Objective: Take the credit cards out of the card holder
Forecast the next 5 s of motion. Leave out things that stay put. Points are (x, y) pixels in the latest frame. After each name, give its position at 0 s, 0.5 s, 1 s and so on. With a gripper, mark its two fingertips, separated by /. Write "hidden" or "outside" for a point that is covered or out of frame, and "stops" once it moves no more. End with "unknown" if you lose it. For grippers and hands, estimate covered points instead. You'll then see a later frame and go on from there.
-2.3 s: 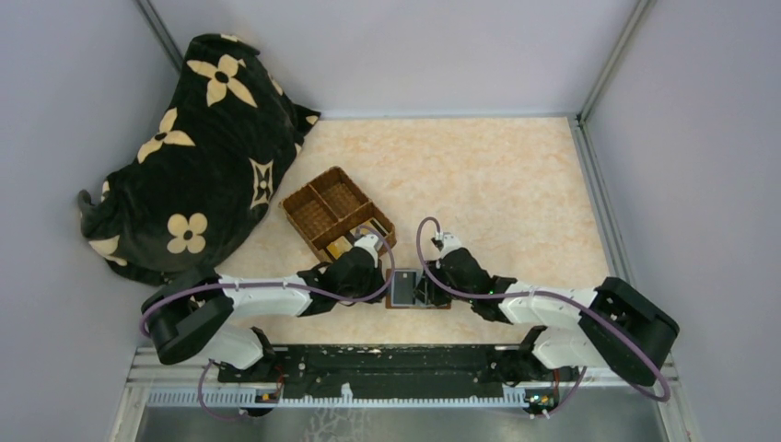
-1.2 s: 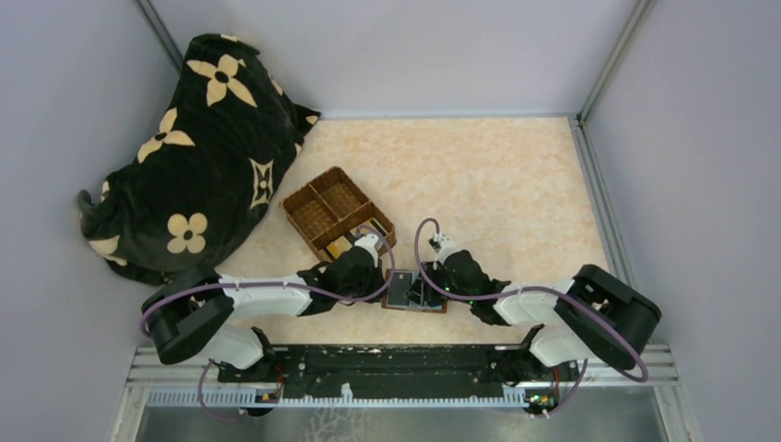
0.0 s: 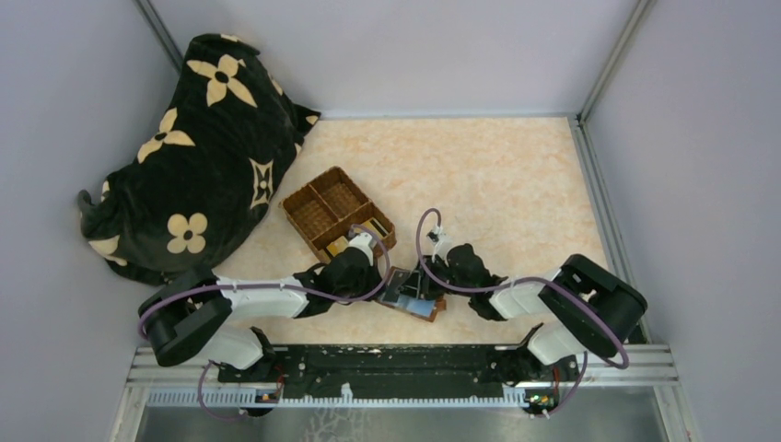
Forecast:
brown card holder with blue sleeves: (411, 294) (411, 285) (410, 280) stops
black credit card: (395, 286) (399, 283) (402, 282) (405, 279) (414, 273) (421, 271) (420, 281) (414, 302) (408, 298) (391, 259) (370, 234)
robot's left gripper: (388, 288)/(388, 288) (391, 297)/(391, 297) (391, 297)/(391, 297) (389, 298)/(389, 298) (391, 298)/(391, 298) (386, 295)/(400, 298) (392, 291)/(405, 305) (393, 291)/(403, 307) (397, 302)/(399, 305) (367, 275)/(378, 280) (319, 270)/(329, 269)
robot's right gripper: (395, 288)/(399, 287) (392, 280)/(395, 280) (386, 284)/(390, 283) (390, 283)/(394, 282) (407, 274)/(411, 274) (420, 270)/(420, 270) (417, 283)/(417, 283) (409, 305)/(409, 305) (407, 309)/(407, 309) (391, 248)/(391, 248) (358, 232)/(358, 232)

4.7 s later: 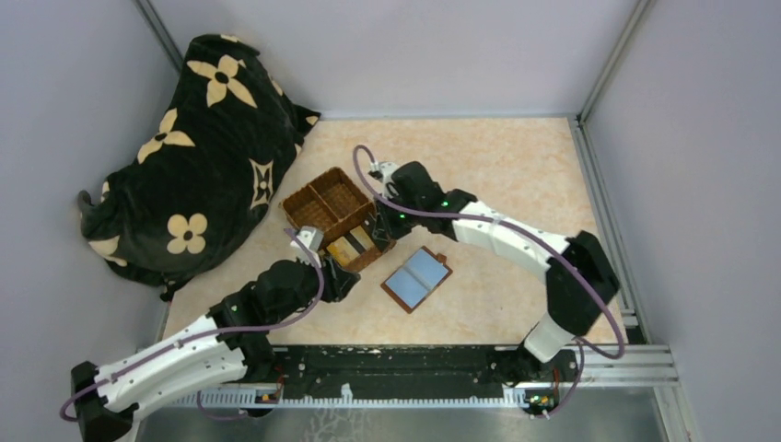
black credit card: (379, 233) (363, 234) (362, 236) (358, 240) (350, 246) stops
robot's left gripper: (348, 272)/(359, 274) (308, 272)/(319, 270) (303, 276)/(317, 272) (304, 276)/(319, 272) (308, 276)/(325, 273) (333, 275)/(337, 275) (381, 289)/(381, 289) (406, 314)/(406, 314) (421, 323)/(421, 323) (414, 316)/(414, 316) (414, 305)/(415, 306)
robot's right gripper: (374, 235)/(374, 235) (354, 230)/(354, 230) (362, 238)/(362, 238) (354, 245)/(357, 243) (350, 252)/(355, 247) (362, 232)/(365, 230) (415, 245)/(416, 245) (408, 252)/(409, 252) (409, 254)/(409, 254) (421, 260)/(421, 259) (424, 264)/(442, 258)

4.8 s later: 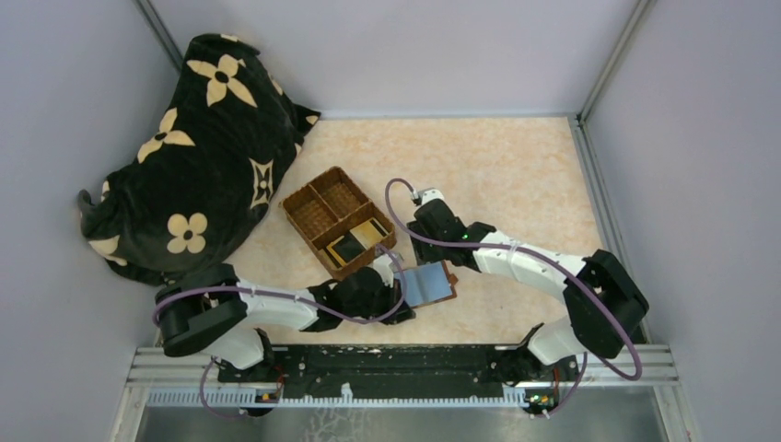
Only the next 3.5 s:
brown card holder with blue sleeves: (422, 286) (416, 289) (412, 290) (399, 297) (396, 297) (406, 288) (415, 283) (415, 282)
robot's left gripper: (414, 313)/(414, 313) (404, 299)/(406, 300) (402, 301)/(402, 301) (399, 301)/(400, 301) (393, 302)/(393, 302) (377, 288)/(400, 294) (374, 283)/(399, 288) (373, 282)/(398, 288)
robot's right gripper: (418, 253)/(434, 248) (427, 282)/(444, 276) (430, 279)/(431, 279) (411, 281)/(411, 281) (407, 287)/(407, 287) (420, 271)/(420, 271) (419, 269)/(444, 265) (425, 268)/(449, 266)

